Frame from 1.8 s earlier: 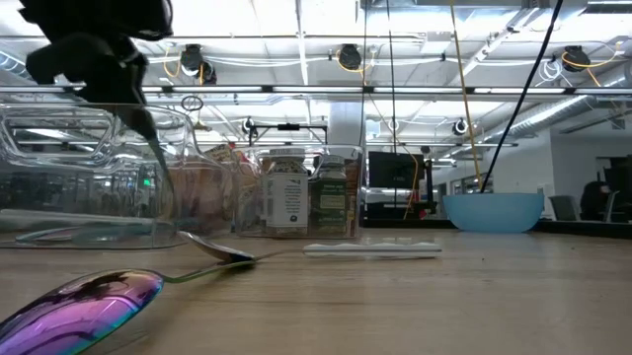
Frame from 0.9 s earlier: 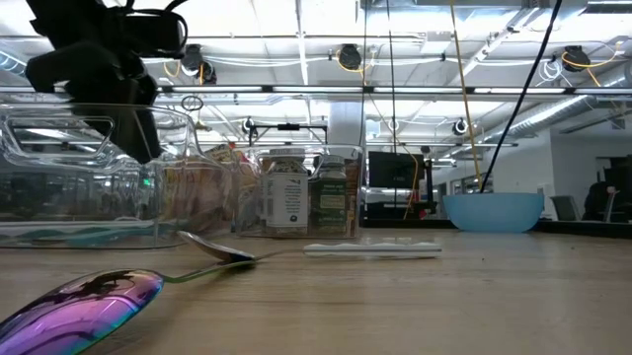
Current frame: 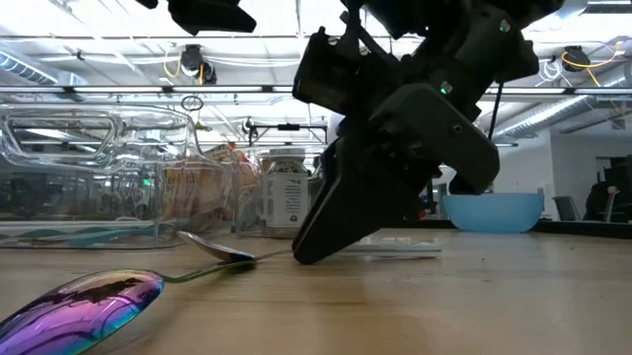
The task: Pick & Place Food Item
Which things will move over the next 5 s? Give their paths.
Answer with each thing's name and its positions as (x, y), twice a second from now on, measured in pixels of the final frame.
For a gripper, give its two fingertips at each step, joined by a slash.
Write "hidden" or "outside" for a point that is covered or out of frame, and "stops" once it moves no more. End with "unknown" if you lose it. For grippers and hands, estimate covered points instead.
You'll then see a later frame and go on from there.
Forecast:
spoon with white patterned handle: (310, 249) (341, 245) (369, 154) (373, 67) (369, 58) (342, 51) (225, 8) (162, 37) (99, 66) (115, 135) (146, 182)
robot's left gripper: (256, 25)/outside (256, 27)/outside (267, 12)/outside (311, 39)/outside (311, 44)/(316, 22) (284, 45)/(284, 44) outside (116, 5)/(115, 4) (82, 51)/(82, 50) (100, 107)/(99, 106) (147, 150)/(146, 149)
robot's right gripper: (312, 242)/(310, 239) (339, 264)/(337, 262) (363, 152)/(363, 152) (358, 58)/(359, 58) (358, 53)/(359, 52) (350, 50)/(353, 49) outside (365, 10)/(363, 29) (355, 9)/(355, 27) (348, 11)/(350, 29) (348, 11)/(350, 30)

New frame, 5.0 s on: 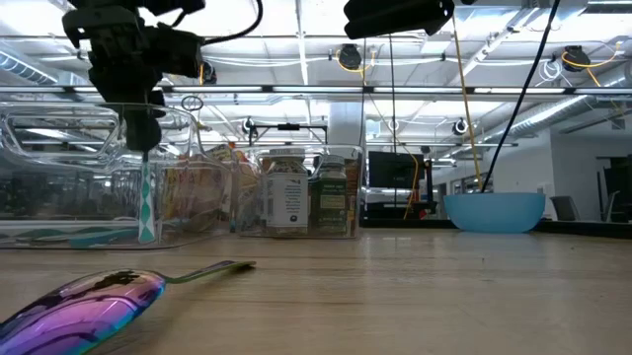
spoon with white patterned handle: (146, 182) (113, 205) (94, 219) stops
iridescent metal spoon: (118, 301) (118, 301) (118, 301) (118, 301) (125, 300) (140, 286) (231, 238) (293, 86) (312, 45) (319, 44) (308, 158)
robot's left gripper: (147, 150)/(146, 149) (190, 150)/(188, 148) (177, 147)/(170, 130) (175, 122)/(157, 92) (191, 110)/(171, 79) (193, 109)/(173, 77) (194, 108)/(174, 76) (238, 71)/(232, 22) (265, 57)/outside (274, 27)/outside (278, 15)/(277, 9)
robot's right gripper: (348, 11)/(350, 30) (348, 12)/(350, 29) (348, 11)/(350, 29) (286, 40)/(274, 67) (219, 228)/(205, 227) (285, 305)/(278, 298) (294, 247)/(293, 247) (328, 81)/(328, 81) (332, 46)/(332, 46) stops

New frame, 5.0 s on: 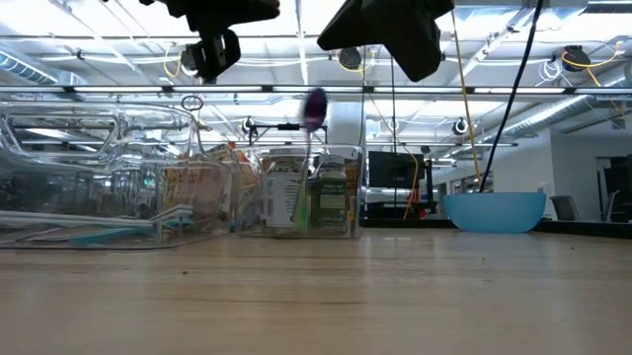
iridescent metal spoon: (308, 158) (332, 188) (356, 218) (375, 242) (373, 242) (371, 243) (365, 229) (345, 156) (325, 84) (278, 99) (225, 136)
robot's left gripper: (278, 15)/(277, 9) (278, 22)/outside (262, 40)/outside (261, 48)/outside (267, 50)/(263, 5) (268, 50)/(262, 5) (264, 54)/(259, 11) (310, 61)/(307, 7) (331, 91)/(334, 48) (292, 32)/(292, 31) (152, 85)/(152, 85)
robot's right gripper: (328, 43)/(328, 43) (293, 67)/(294, 67) (346, 209)/(357, 201) (414, 196)/(428, 203) (425, 208)/(438, 226) (402, 233)/(416, 246) (415, 237)/(416, 237) (377, 95)/(377, 95) (374, 40)/(374, 40) (378, 28)/(378, 32) (389, 3)/(389, 17)

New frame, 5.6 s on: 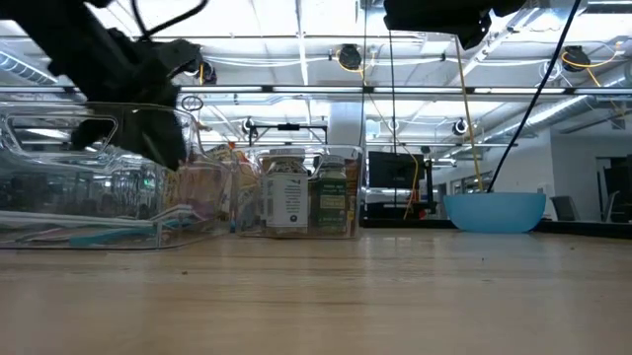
iridescent metal spoon: (161, 180) (133, 204) (105, 227) stops
robot's left gripper: (181, 169)/(192, 163) (211, 80)/(216, 41) (159, 33)/outside (136, 69)/(91, 36) (136, 72)/(92, 39) (140, 72)/(99, 41) stops
robot's right gripper: (385, 6)/(386, 20) outside outside (502, 54)/(492, 67) (528, 50)/(513, 63) (570, 18)/(546, 31) (572, 68)/(547, 76) stops

